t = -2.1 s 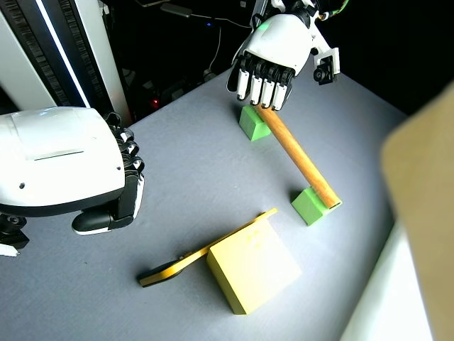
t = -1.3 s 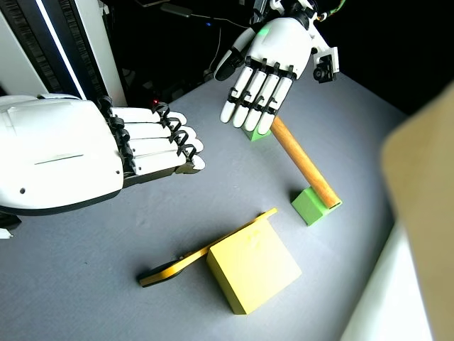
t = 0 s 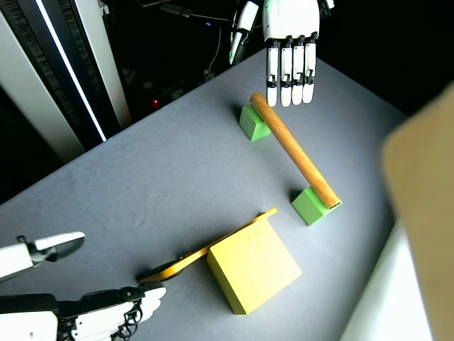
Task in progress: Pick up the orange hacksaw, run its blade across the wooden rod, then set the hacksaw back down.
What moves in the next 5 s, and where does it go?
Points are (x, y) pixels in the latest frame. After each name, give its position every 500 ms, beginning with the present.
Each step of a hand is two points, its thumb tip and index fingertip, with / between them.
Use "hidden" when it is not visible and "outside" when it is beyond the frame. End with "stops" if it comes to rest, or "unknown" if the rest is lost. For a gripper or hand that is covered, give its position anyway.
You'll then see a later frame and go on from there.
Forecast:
orange hacksaw: (201, 250) (201, 250) (201, 250) (202, 250) (202, 250) (202, 245) (202, 237) (205, 227) (230, 217) (265, 206) (304, 183)
left robot hand: (84, 236)/(165, 289) (116, 254)/(184, 310) (147, 251)/(209, 307) (168, 240)/(226, 290) (177, 242)/(231, 292) (183, 242)/(226, 278) (187, 240)/(215, 254) (192, 233)/(208, 230) (217, 220)/(232, 218) (254, 205)/(271, 203) (294, 180)/(312, 177)
right robot hand: (231, 63)/(272, 106) (227, 65)/(262, 107) (227, 71)/(259, 113) (229, 73)/(260, 114) (227, 75)/(257, 116) (228, 75)/(257, 117) (228, 75)/(258, 117) (232, 76)/(262, 117) (236, 76)/(267, 117) (234, 76)/(265, 117) (233, 77)/(263, 117)

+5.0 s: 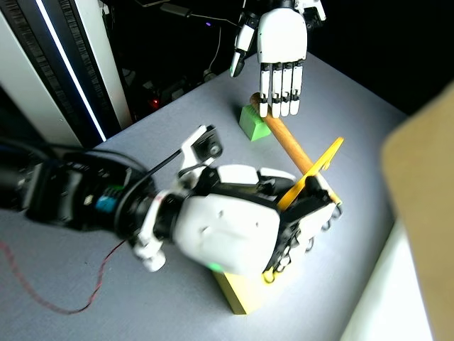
orange hacksaw: (304, 183) (314, 168) (306, 161) (305, 156) (310, 143) (304, 150) (293, 168) (277, 169) (230, 188) (207, 201) (191, 210)
left robot hand: (294, 180)/(312, 177) (304, 166)/(319, 164) (296, 162)/(311, 160) (293, 160)/(306, 159) (297, 146)/(311, 146) (293, 153)/(306, 153) (280, 171)/(294, 171) (266, 166)/(282, 167) (221, 182)/(233, 186) (191, 198)/(199, 203) (172, 203)/(178, 217)

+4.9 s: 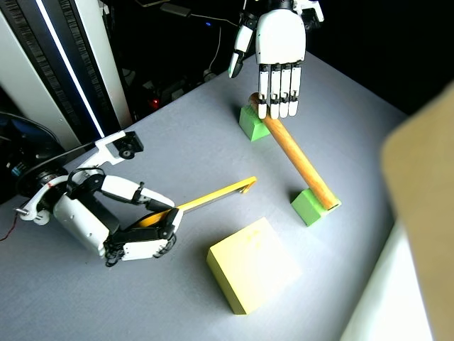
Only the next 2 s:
orange hacksaw: (191, 208) (191, 217) (191, 222) stops
left robot hand: (174, 205)/(177, 210) (162, 195)/(181, 247) (166, 161)/(180, 285) (164, 142)/(180, 216) (162, 123)/(181, 147)
right robot hand: (231, 77)/(262, 118) (231, 78)/(262, 118) (231, 78)/(262, 118) (232, 73)/(249, 106) (233, 68)/(236, 94)

